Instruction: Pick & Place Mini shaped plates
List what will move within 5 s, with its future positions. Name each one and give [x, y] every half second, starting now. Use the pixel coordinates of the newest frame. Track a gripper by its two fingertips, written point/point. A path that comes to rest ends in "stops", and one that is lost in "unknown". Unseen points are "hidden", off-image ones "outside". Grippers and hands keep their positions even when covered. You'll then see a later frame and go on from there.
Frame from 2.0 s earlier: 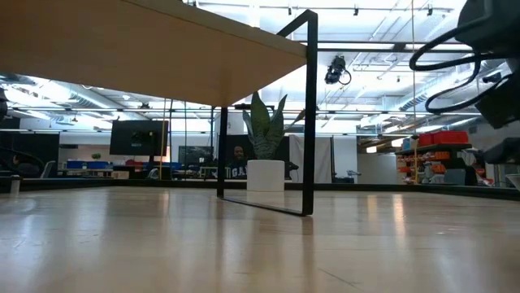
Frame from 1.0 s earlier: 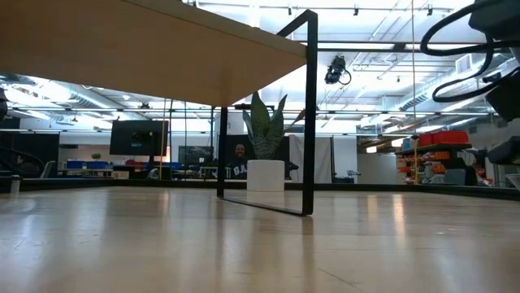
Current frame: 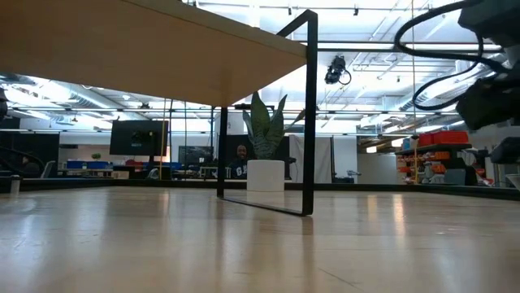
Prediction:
small black rectangular plate: hidden hidden hidden hidden hidden hidden [450, 199] [344, 169] [305, 146] [261, 156] [217, 167]
robot's left gripper: [186, 43]/[182, 35] [182, 45]/[177, 37] [180, 46]/[176, 38] [180, 46]/[176, 38] [180, 46]/[176, 38] [180, 46]/[176, 38] [180, 46]/[176, 38] [173, 50]/[167, 42] [189, 55]/[186, 50] [181, 104]/[181, 100] [174, 116]/[176, 112]
robot's right gripper: outside outside outside outside outside outside [440, 183]/[440, 183] [353, 162]/[353, 162] [324, 137]/[324, 137] [281, 144]/[281, 144] [224, 159]/[224, 159]

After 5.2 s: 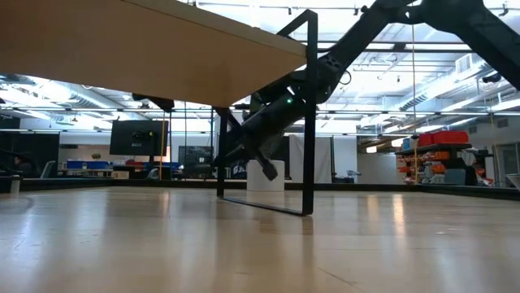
small black rectangular plate: [200, 171] [200, 182] [200, 189] [200, 189] [200, 189] [200, 189] [200, 189] [200, 189] [197, 189] [194, 174] [189, 118]
robot's left gripper: [172, 118]/[174, 113] [166, 122]/[170, 118] [166, 122]/[171, 117] [164, 125]/[179, 116] [176, 151]/[196, 138] [182, 178]/[203, 166] [181, 199]/[204, 189] [187, 200]/[199, 195] [191, 198]/[192, 198] [192, 190]/[193, 190] [190, 132]/[190, 132]
robot's right gripper: [213, 165]/[213, 165] [219, 174]/[219, 174] [211, 168]/[221, 179] [233, 121]/[242, 134] [274, 73]/[281, 83] [284, 64]/[291, 73] [285, 64]/[292, 74] [286, 65]/[292, 74] [286, 64]/[292, 74] [285, 61]/[291, 71] [284, 58]/[290, 69]

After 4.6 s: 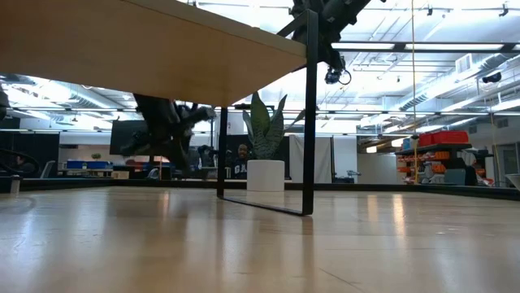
small black rectangular plate: [193, 171] [188, 104] hidden hidden hidden hidden hidden hidden hidden hidden hidden
robot's left gripper: [192, 182]/[193, 182] [191, 118]/[191, 118] [202, 41]/[202, 41] [212, 3]/[212, 3] [214, 42]/[214, 42] [216, 52]/[217, 49] [215, 49]/[219, 19] [221, 54]/[224, 34] [215, 59]/[220, 34] [214, 58]/[218, 38] [218, 51]/[218, 50]
robot's right gripper: [285, 61]/[291, 71] [285, 59]/[291, 69] [287, 61]/[293, 71] [307, 65]/[311, 74] [311, 65]/[315, 74] [311, 65]/[315, 74] [314, 67]/[319, 76] stops

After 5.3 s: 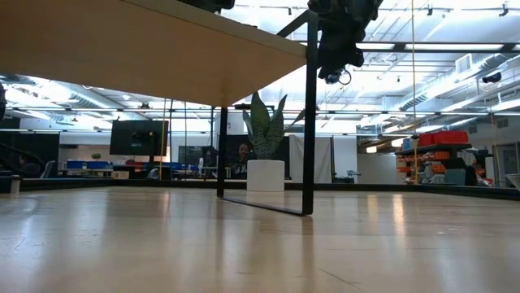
robot's left gripper: [220, 47]/[220, 46] [222, 28]/[222, 28] [224, 40]/[225, 22] [204, 40]/[205, 26] [187, 52]/[184, 40] [151, 70]/[145, 58] [136, 47]/[132, 35] [132, 50]/[128, 39] stops
robot's right gripper: [316, 68]/[321, 77] [316, 68]/[321, 77] [316, 68]/[321, 77] [365, 62]/[365, 74] [422, 14]/[418, 37] outside outside outside outside outside outside

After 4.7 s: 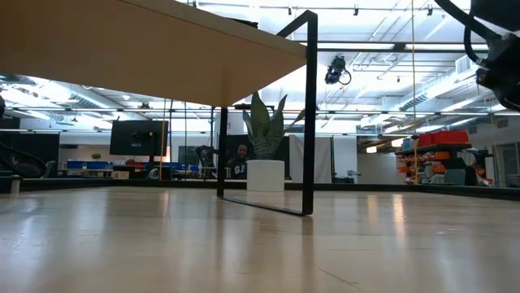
small dark square bowl: hidden hidden [401, 125] [351, 124] [276, 122] [230, 134] [213, 161] [209, 178] [207, 180] [204, 183] [204, 184]
robot's left gripper: [132, 51]/[128, 40] [132, 51]/[128, 40] [135, 49]/[133, 39] [142, 53]/[142, 45] [144, 55]/[146, 47] [147, 56]/[150, 50] [147, 56]/[151, 50] [147, 56]/[151, 50] [147, 56]/[151, 50] [148, 68]/[156, 59] [154, 106]/[179, 91]
robot's right gripper: outside outside [451, 105]/[451, 105] [357, 123]/[357, 123] [287, 122]/[287, 122] [253, 145]/[253, 145] [228, 163]/[228, 163] [233, 175]/[233, 175] [228, 171]/[230, 174] [213, 152]/[225, 168] [229, 108]/[239, 127]

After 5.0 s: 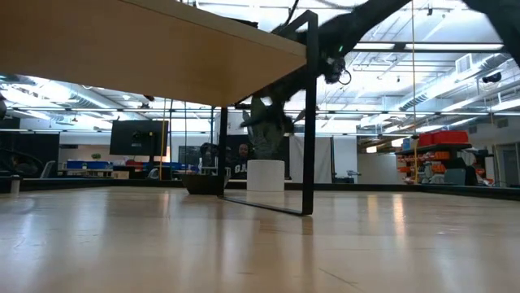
small dark square bowl: [204, 184] [204, 184] [204, 184] [204, 184] [204, 184] [197, 184] [191, 175] hidden hidden hidden hidden
robot's left gripper: [154, 106]/[179, 91] [174, 142]/[198, 132] [177, 181]/[202, 175] [183, 187]/[201, 182] [184, 194]/[198, 191] [190, 192]/[192, 192] [189, 180]/[189, 180] [179, 119]/[179, 119] [135, 43]/[135, 42] outside outside
robot's right gripper: [229, 108]/[239, 127] [285, 59]/[292, 71] [293, 61]/[300, 72] [298, 78]/[306, 88] [292, 72]/[300, 83] [292, 72]/[300, 83] [292, 72]/[300, 83] [290, 71]/[298, 82] [290, 71]/[298, 82] [289, 67]/[296, 77] [288, 63]/[295, 74]

